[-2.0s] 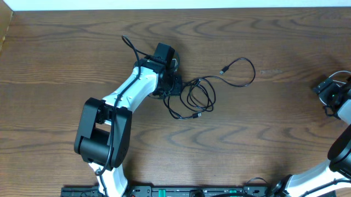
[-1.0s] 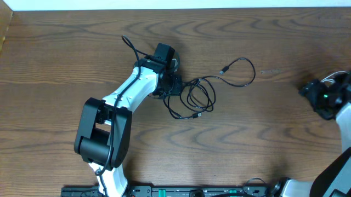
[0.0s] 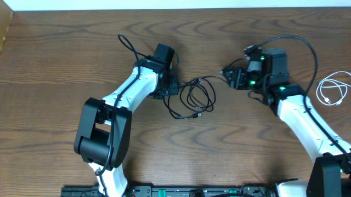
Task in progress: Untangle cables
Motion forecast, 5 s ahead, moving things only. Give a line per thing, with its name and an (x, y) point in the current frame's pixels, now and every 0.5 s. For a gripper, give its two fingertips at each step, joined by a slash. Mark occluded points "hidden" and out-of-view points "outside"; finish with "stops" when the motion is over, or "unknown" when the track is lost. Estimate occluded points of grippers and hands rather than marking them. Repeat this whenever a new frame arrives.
long black USB cable: (210, 88) (210, 88) (210, 88) (209, 88) (208, 88) (203, 87) (191, 82) (200, 73) (205, 69) (214, 62) (217, 55)
coiled black cable: (199, 96) (199, 96) (198, 97) (197, 97) (195, 96) (193, 94) (190, 89) (198, 94) (201, 94) (207, 92) (211, 88)
robot's left gripper: (165, 91)/(176, 90) (157, 91)/(168, 89) (161, 91)/(171, 90) (162, 91)/(172, 90) (161, 91)/(173, 90) (161, 91)/(173, 90) (163, 90)/(170, 90) (160, 90)/(168, 89) (158, 90)/(172, 89) (173, 90)/(187, 91) (172, 90)/(186, 90)
robot's right gripper: (223, 73)/(234, 73) (196, 91)/(207, 89) (185, 107)/(194, 106) (187, 104)/(187, 104) (186, 104)/(187, 104) (184, 94)/(184, 94) (194, 64)/(194, 64) (218, 50)/(218, 50) (223, 48)/(223, 48) (235, 28)/(235, 28) outside

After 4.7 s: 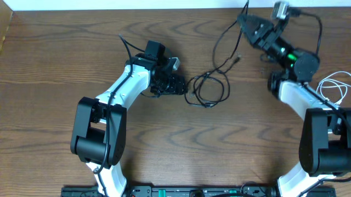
long black USB cable: (219, 57) (216, 53) (213, 49) (209, 45) (204, 44) (199, 40) (200, 27) (220, 38) (242, 30) (249, 44) (262, 43)
coiled black cable: (211, 90) (211, 87) (210, 83) (209, 79) (208, 77) (206, 78) stops
robot's left gripper: (173, 90)/(187, 90) (172, 90)/(186, 90) (170, 89)/(185, 90) (170, 89)/(184, 90) (158, 89)/(173, 89) stops
robot's right gripper: (239, 17)/(239, 17) outside outside outside (198, 1)/(198, 1) (198, 17)/(198, 17) outside outside outside outside outside

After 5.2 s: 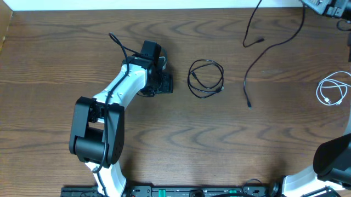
long black USB cable: (267, 44) (271, 50) (297, 57) (324, 88) (324, 94) (323, 91) (322, 89) (316, 86) (309, 81) (299, 76) (299, 76)
robot's right gripper: outside outside (333, 19)/(333, 19) outside outside outside (343, 42)/(343, 42) (325, 36)/(331, 42) (317, 32)/(333, 49) (311, 48)/(311, 48) (277, 58)/(284, 61)

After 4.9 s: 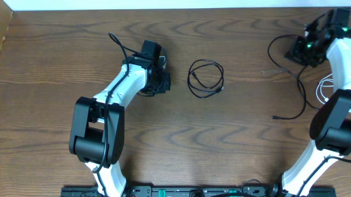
robot's right gripper: (285, 56)/(288, 58) (255, 60)/(264, 63) (236, 63)/(236, 63) (221, 74)/(221, 74) (224, 81)/(227, 81) (219, 75)/(222, 75) (214, 78)/(218, 78) (225, 84)/(230, 84) (227, 77)/(234, 76) (229, 78)/(236, 77) (209, 76)/(217, 74)

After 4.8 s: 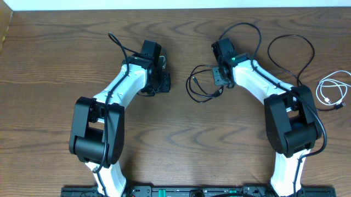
coiled black cable: (205, 84) (205, 84) (205, 84) (205, 84) (205, 87) (206, 95) (206, 98) (206, 98) (207, 98) (207, 97) (210, 97)
robot's right gripper: (220, 77)/(228, 76) (192, 82)/(200, 79) (191, 99)/(199, 96) (191, 96)/(200, 92) (194, 105)/(203, 101) (193, 111)/(199, 108) (190, 114)/(198, 111) (194, 114)/(197, 114) (210, 92)/(211, 92) (221, 99)/(229, 99) (232, 97)/(237, 97)

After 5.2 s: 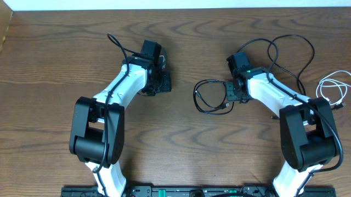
robot's right gripper: (232, 95)/(242, 95) (223, 91)/(236, 89) (223, 89)/(232, 88) (205, 93)/(222, 93) (211, 100)/(226, 108) (217, 104)/(228, 114) (219, 105)/(223, 109) (215, 102)/(226, 113) (216, 108)/(220, 112) (222, 106)/(222, 106) (226, 102)/(226, 102)

